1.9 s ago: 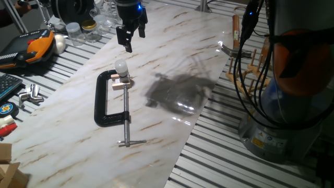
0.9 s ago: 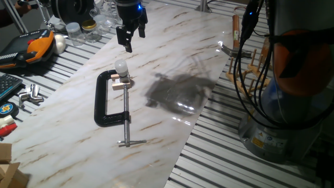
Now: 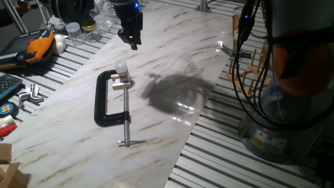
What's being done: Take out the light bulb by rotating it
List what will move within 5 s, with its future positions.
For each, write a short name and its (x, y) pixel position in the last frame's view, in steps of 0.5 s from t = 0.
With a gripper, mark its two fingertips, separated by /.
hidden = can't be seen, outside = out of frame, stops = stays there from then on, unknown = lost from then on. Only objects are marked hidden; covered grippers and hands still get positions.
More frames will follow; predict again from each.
gripper: (134, 48)/(139, 42) (136, 46)/(137, 46) (135, 48)/(135, 48) (132, 53)/(132, 53) (130, 54)/(130, 54) (126, 57)/(126, 57) (125, 57)/(125, 57) (125, 57)/(125, 57) (125, 57)/(125, 57) (125, 57)/(125, 57) (122, 56)/(122, 56)

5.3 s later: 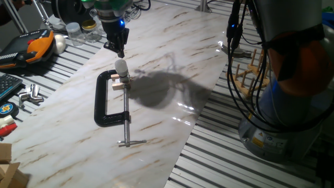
gripper: (121, 55)/(121, 55) (120, 55)/(120, 55) (119, 55)/(119, 55) (118, 55)/(118, 55) (116, 57)/(120, 53) stops

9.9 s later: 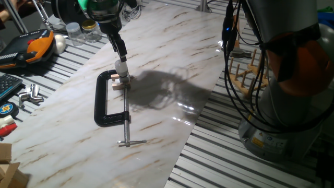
gripper: (117, 50)/(123, 59) (117, 51)/(123, 60) (118, 51)/(124, 60) (118, 51)/(124, 60) (118, 53)/(125, 62) (118, 55)/(124, 64) (118, 56)/(124, 66) (119, 57)/(124, 66) (119, 58)/(124, 68) stops

